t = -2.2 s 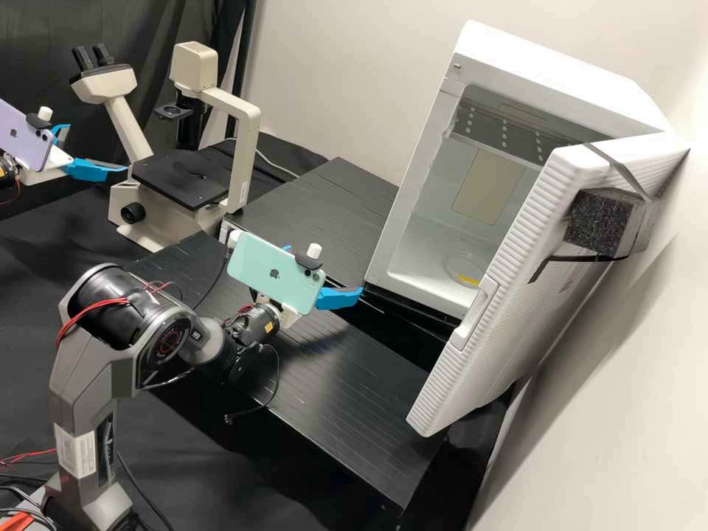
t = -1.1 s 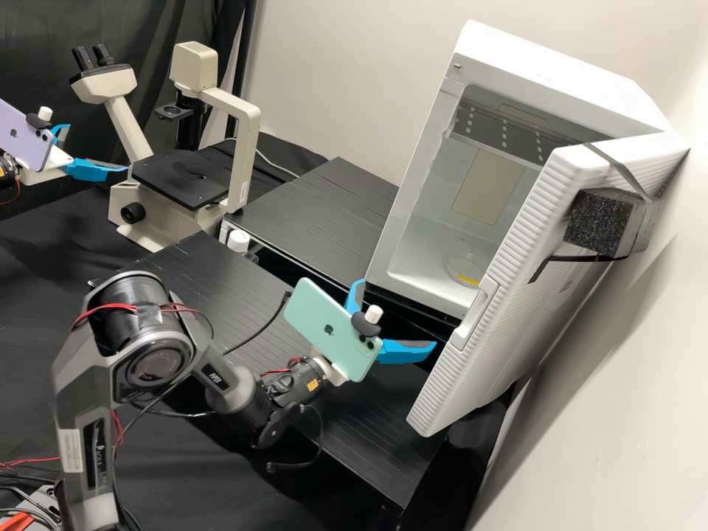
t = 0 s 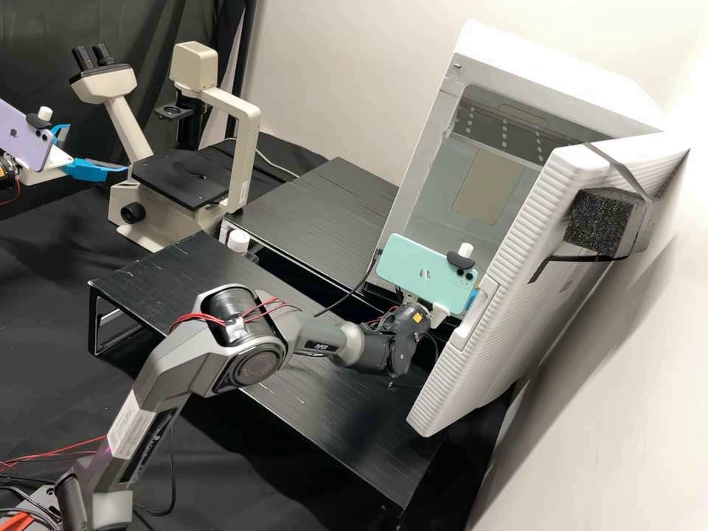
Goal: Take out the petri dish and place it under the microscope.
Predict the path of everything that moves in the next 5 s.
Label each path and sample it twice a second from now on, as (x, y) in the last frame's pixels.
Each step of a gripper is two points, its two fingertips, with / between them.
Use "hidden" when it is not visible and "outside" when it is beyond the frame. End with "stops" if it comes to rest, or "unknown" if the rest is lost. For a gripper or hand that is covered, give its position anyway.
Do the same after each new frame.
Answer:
clear petri dish with yellow tape: (469, 269) (469, 269) (469, 269) (469, 269) (469, 269) (469, 269) (468, 268) (465, 265) (450, 268) (440, 272) (413, 275)
robot's right gripper: (499, 292)/(422, 250) (502, 298)/(428, 257) (506, 300)/(434, 256) (502, 299)/(431, 255) (487, 283)/(446, 259) (483, 281)/(442, 257) (475, 277)/(435, 253) (475, 277)/(435, 253) (468, 280)/(428, 255) (463, 288)/(421, 261) (459, 302)/(417, 272)

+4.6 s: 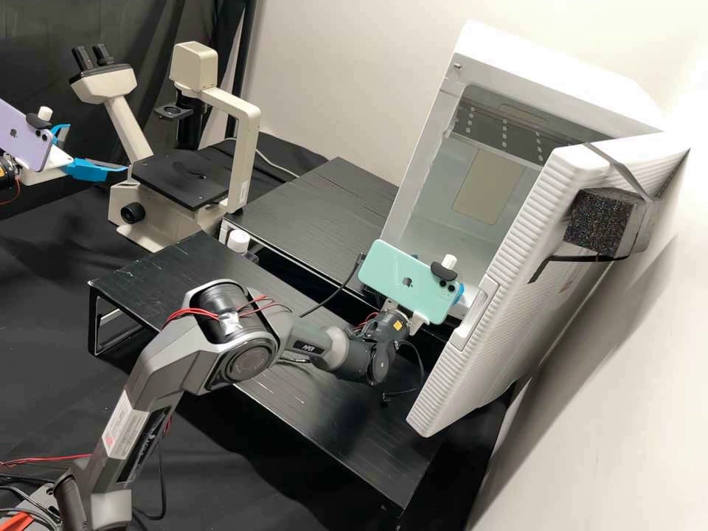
clear petri dish with yellow tape: (438, 273) (407, 276) (376, 278) (292, 245) (219, 195) (190, 177) (188, 175) (188, 170) (184, 168) (191, 170) (196, 172)
robot's right gripper: (462, 288)/(419, 261) (457, 302)/(413, 272) (420, 307)/(376, 272) (313, 258)/(261, 235) (241, 201)/(187, 188) (214, 181)/(162, 173) (212, 174)/(163, 167) (215, 172)/(169, 164) (205, 170)/(161, 164) (214, 174)/(171, 166) (233, 183)/(161, 168)

